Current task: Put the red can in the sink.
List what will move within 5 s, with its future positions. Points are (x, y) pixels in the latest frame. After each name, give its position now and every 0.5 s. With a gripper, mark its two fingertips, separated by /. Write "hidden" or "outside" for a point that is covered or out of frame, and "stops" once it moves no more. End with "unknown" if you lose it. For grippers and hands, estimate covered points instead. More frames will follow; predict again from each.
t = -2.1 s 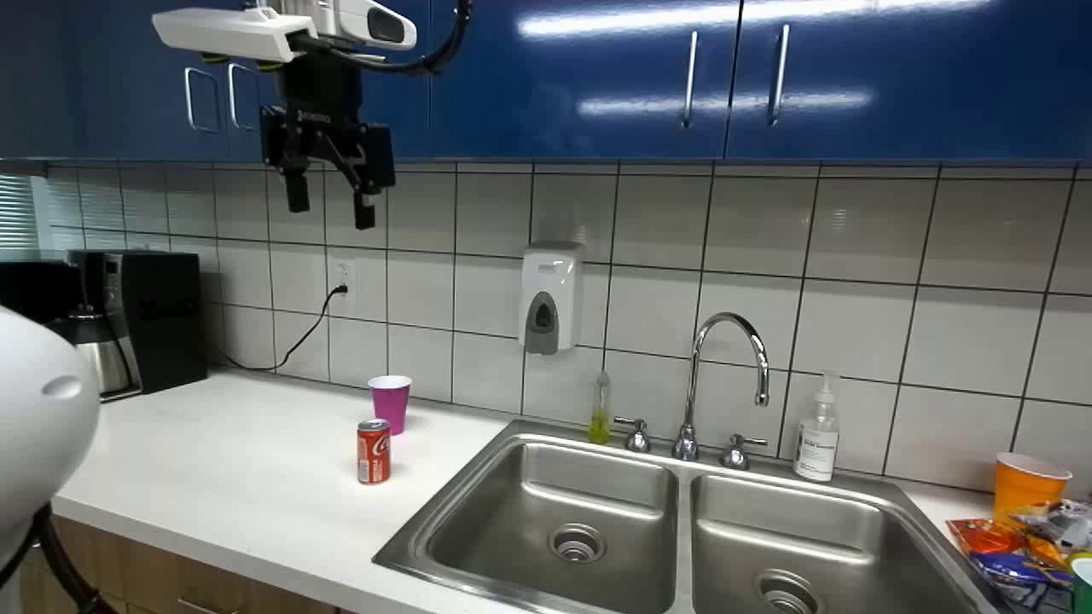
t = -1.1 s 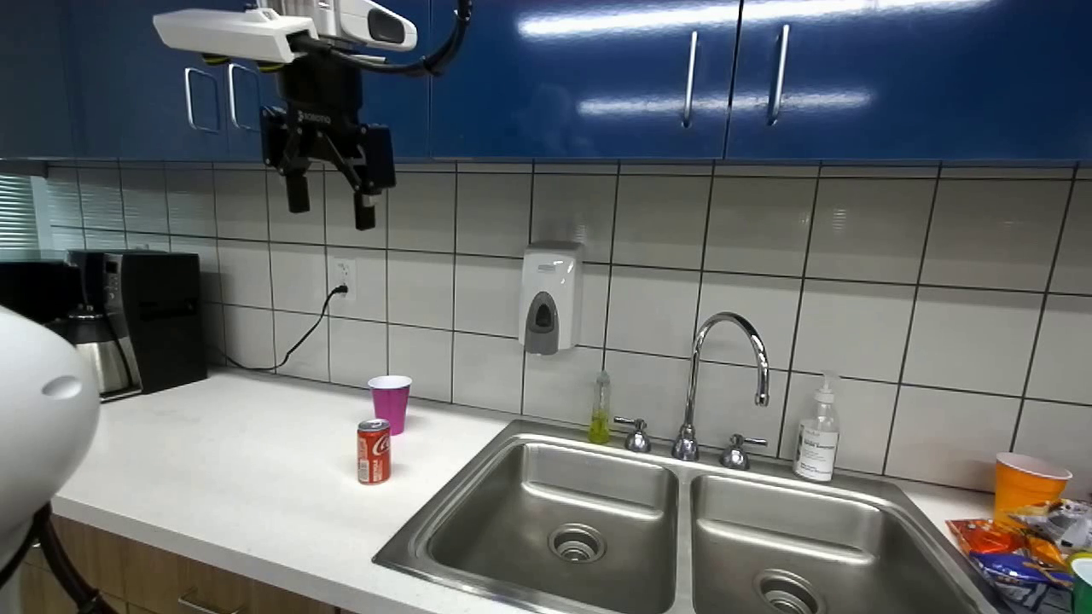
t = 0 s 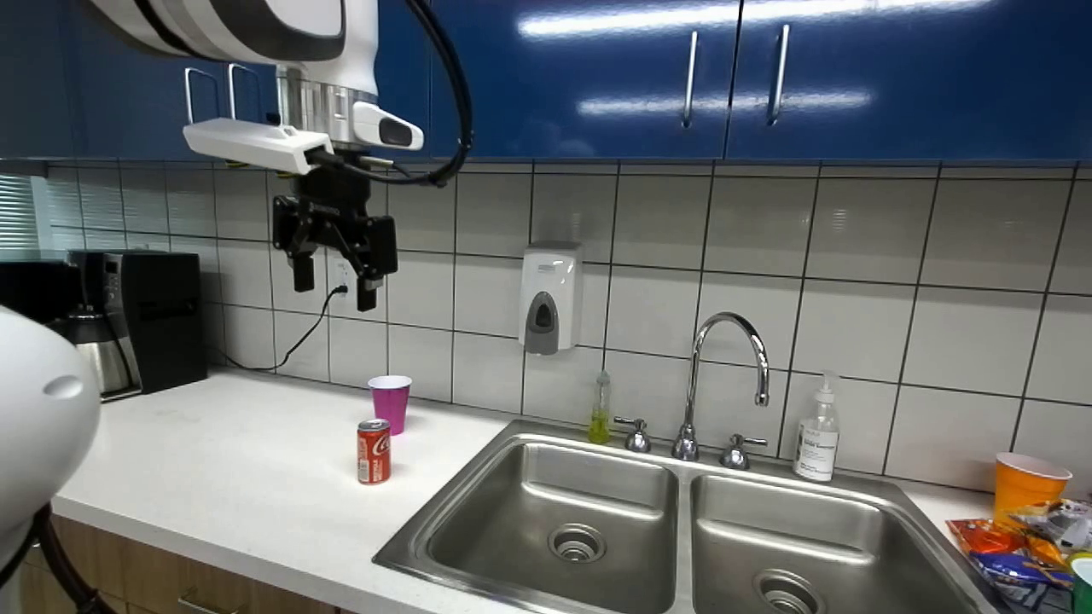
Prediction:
gripper: (369, 308)/(308, 292) (375, 345)/(317, 329) (366, 374)/(310, 357) (369, 401)/(311, 385) (380, 408)/(324, 395) (383, 400)/(328, 390) (377, 402)/(322, 394) (384, 412)/(331, 404) (390, 413)/(339, 405) stops

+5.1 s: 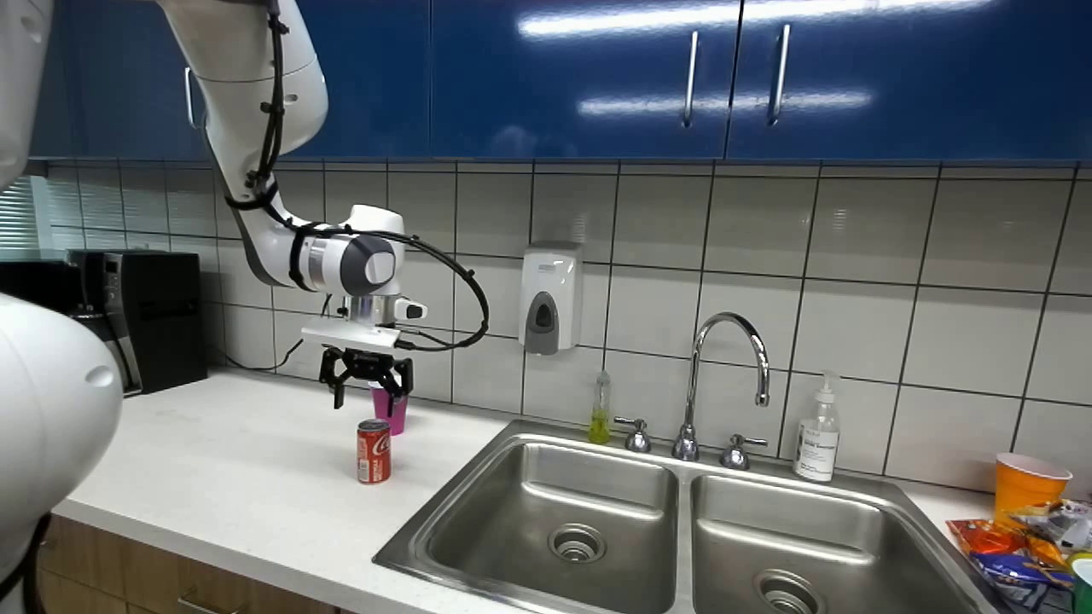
gripper: (390, 414)/(341, 408) (383, 421)/(333, 416) (383, 427)/(332, 422) (385, 433)/(334, 429) (388, 438)/(338, 434) (392, 441)/(342, 438) (394, 441)/(344, 439) (396, 442)/(347, 439) (389, 445)/(356, 443) stops

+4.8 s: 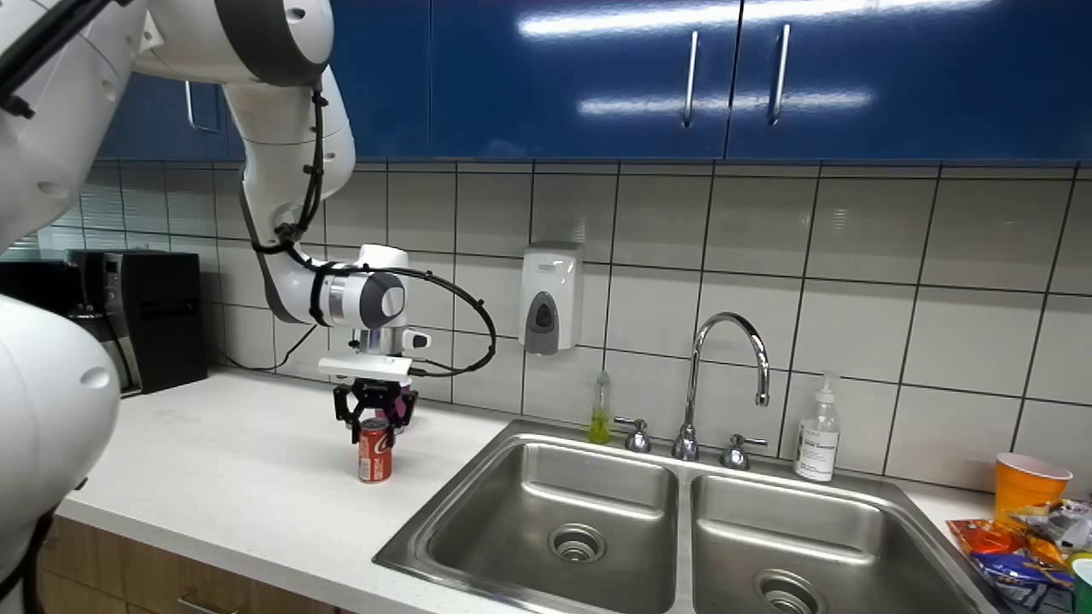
red soda can: (375, 450) (382, 444) (387, 435) (390, 424) (391, 411) (386, 404) (370, 403) (359, 393) (350, 387) (347, 389) (353, 399)
gripper: (391, 444)/(358, 443) (399, 438)/(366, 437) (402, 426)/(370, 426) (405, 417)/(373, 416) (406, 406)/(375, 405) (399, 398)/(367, 398) (387, 396)/(353, 395) (376, 386)/(341, 384) (366, 381)/(330, 378) (363, 383)/(326, 379) (370, 394)/(333, 389)

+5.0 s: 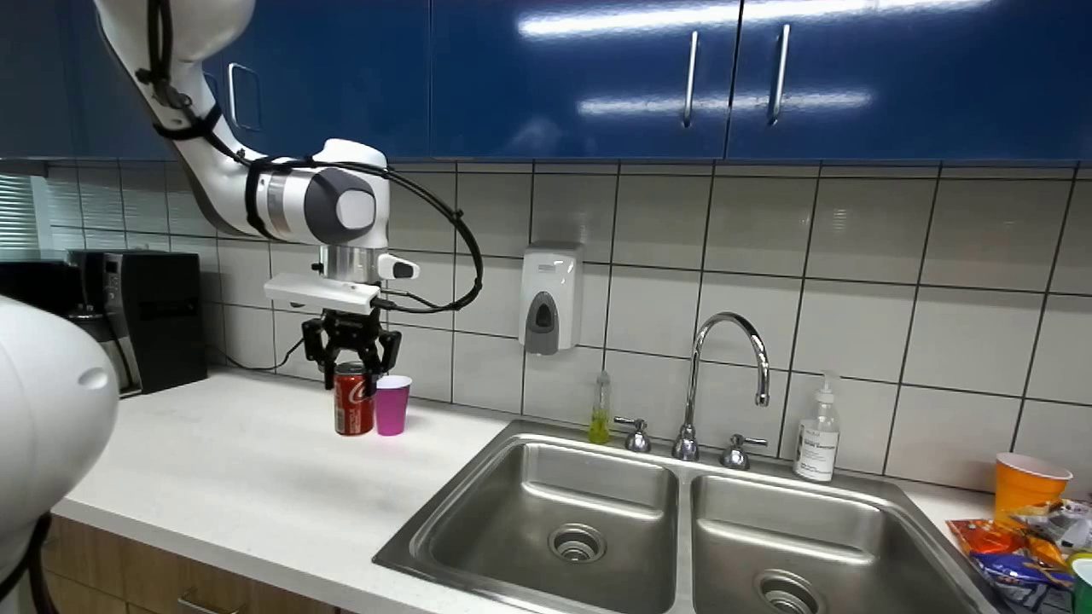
red soda can: (353, 399) (373, 416) (394, 433) (416, 450) (440, 469) (465, 489) (486, 500) (502, 512) (515, 523) (525, 533) (533, 542)
gripper: (370, 394)/(333, 389) (391, 409)/(354, 402) (408, 426)/(371, 419) (432, 443)/(395, 435) (457, 464)/(420, 455) (481, 484)/(443, 475) (502, 494)/(465, 485) (517, 507)/(481, 499) (530, 518)/(495, 510) (539, 529)/(505, 521) (549, 537)/(516, 529)

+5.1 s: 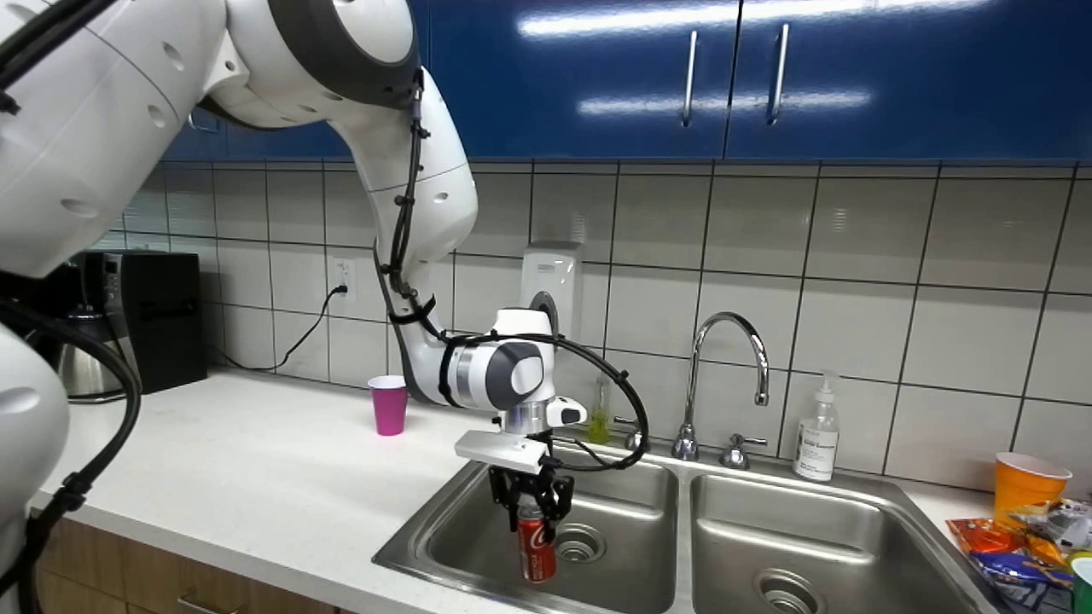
red soda can: (536, 544) (534, 555) (534, 563) stops
gripper: (549, 539)/(516, 532) (546, 551)/(515, 542) (546, 564)/(515, 554) (546, 566)/(516, 555) (554, 568)/(509, 553) (557, 558)/(513, 543) (563, 529)/(518, 515) (553, 504)/(508, 491) (526, 475)/(480, 462) (492, 460)/(445, 446) (460, 452)/(410, 438)

